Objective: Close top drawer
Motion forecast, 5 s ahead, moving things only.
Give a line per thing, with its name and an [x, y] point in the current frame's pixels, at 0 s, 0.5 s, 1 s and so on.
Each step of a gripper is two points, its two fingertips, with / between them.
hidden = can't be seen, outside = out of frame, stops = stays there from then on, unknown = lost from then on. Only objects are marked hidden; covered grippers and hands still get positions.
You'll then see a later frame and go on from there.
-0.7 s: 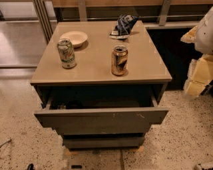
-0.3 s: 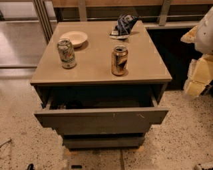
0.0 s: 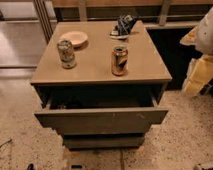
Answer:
robot gripper with yellow fingers: [180, 42]/[184, 95] [170, 81]/[171, 99] [162, 99]/[163, 106] [157, 109]/[158, 114] [152, 118]/[152, 122] [142, 126]/[142, 130] [139, 129]/[139, 132] [137, 125]/[137, 129] [134, 119]/[134, 123] [130, 114]/[130, 117] [127, 111]/[127, 114]

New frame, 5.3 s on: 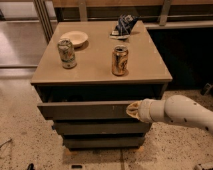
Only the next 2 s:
robot gripper with yellow fingers: [127, 108]/[126, 112] [126, 105]/[126, 108] [125, 103]/[125, 106] [126, 104]/[126, 108] [129, 109]/[129, 112]

